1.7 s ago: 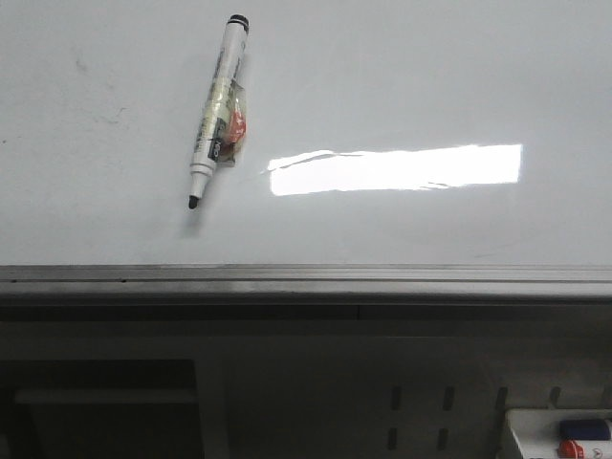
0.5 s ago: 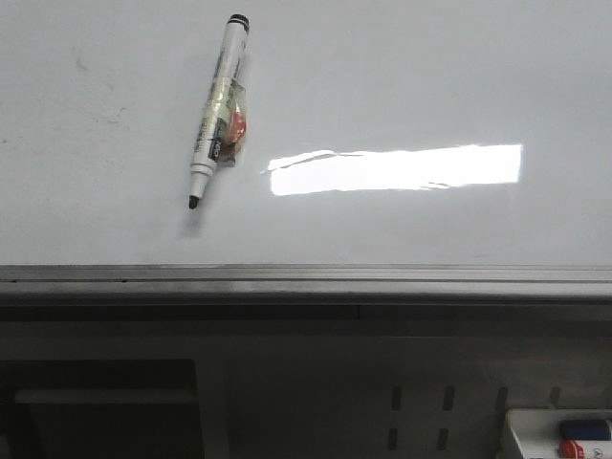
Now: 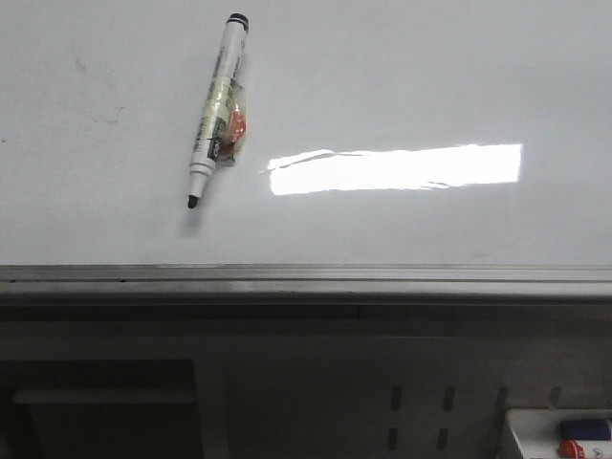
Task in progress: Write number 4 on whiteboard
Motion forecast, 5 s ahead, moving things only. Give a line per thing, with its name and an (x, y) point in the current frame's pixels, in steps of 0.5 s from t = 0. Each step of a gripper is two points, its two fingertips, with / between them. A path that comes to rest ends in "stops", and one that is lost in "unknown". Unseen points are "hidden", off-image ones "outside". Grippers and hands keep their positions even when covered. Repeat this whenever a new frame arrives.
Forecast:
white marker with taped red magnet: (221, 109) (221, 109) (221, 109) (221, 109) (221, 109) (261, 54) (135, 16) (88, 15) (85, 26) (83, 35) (140, 34)
left gripper: outside outside outside outside (230, 170)/(183, 181) (240, 152)/(209, 151) (70, 148)/(107, 86) (5, 163)/(67, 81) (1, 171)/(61, 95) (0, 172)/(47, 113) (0, 172)/(38, 124)
right gripper: outside outside outside outside outside outside outside outside (96, 19)/(143, 14) (107, 27)/(152, 25) (169, 28)/(206, 27)

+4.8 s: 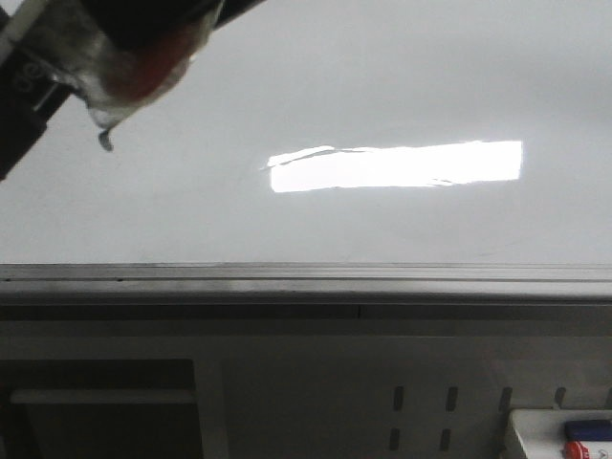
white marker with taped red magnet: (81, 40) (227, 25) (372, 9) (395, 17) (387, 32) (366, 57) (317, 116) (343, 124) (427, 106) (455, 99) hidden
right gripper: (115, 33)/(158, 33) (250, 20)/(279, 18) (386, 6)/(401, 3) (399, 16)/(413, 13) (381, 32)/(397, 30) (353, 58)/(370, 56) (303, 120)/(322, 116) (331, 126)/(350, 124) (420, 104)/(437, 105) (451, 98)/(469, 99) outside

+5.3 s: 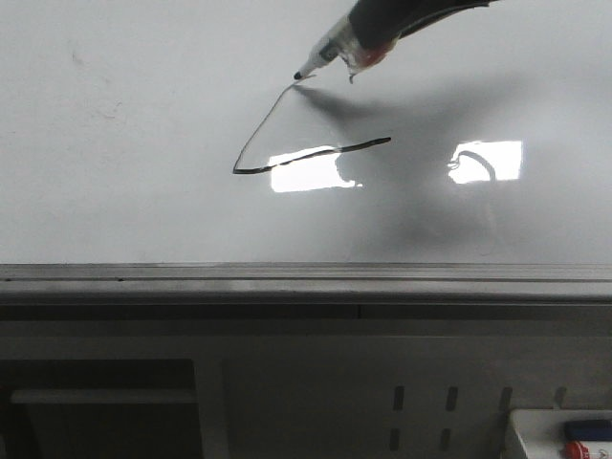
white marker with taped red magnet: (367, 35) (379, 32) (388, 80) (404, 189) hidden hidden hidden hidden hidden hidden (84, 36)
right gripper: (357, 33)/(374, 33) (369, 31)/(386, 31) (380, 77)/(397, 77) (398, 190)/(416, 186) outside outside outside outside outside outside outside

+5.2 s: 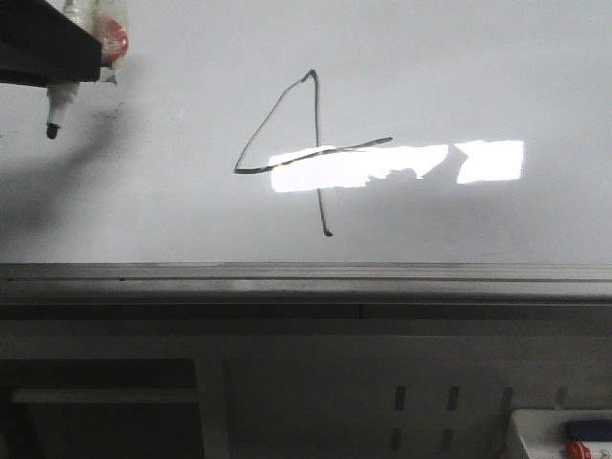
white marker with taped red magnet: (84, 36) (125, 73) (141, 87) (143, 93) (132, 98) stops
left gripper: (98, 61)/(59, 75) (139, 111)/(101, 119) (154, 128)/(116, 134) (161, 130)/(118, 137) (169, 112)/(95, 125) (175, 96)/(76, 115) outside outside outside outside outside

